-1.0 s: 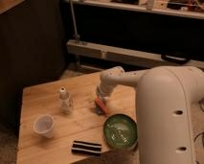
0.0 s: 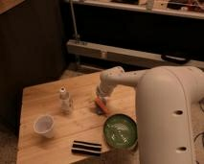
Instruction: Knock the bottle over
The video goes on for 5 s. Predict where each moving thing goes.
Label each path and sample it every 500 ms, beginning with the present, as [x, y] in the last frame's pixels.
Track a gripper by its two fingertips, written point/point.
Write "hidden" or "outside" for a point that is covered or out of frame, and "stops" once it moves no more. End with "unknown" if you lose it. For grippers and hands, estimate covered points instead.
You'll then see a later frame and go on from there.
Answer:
robot's right gripper: [89, 101]/[105, 95] [89, 101]/[105, 95] [89, 101]/[105, 95] [89, 101]/[105, 95] [93, 92]/[105, 88] [94, 75]/[97, 75] [86, 68]/[87, 68] [76, 78]/[77, 77] [66, 84]/[66, 84] [63, 86]/[63, 86] [60, 91]/[61, 91]

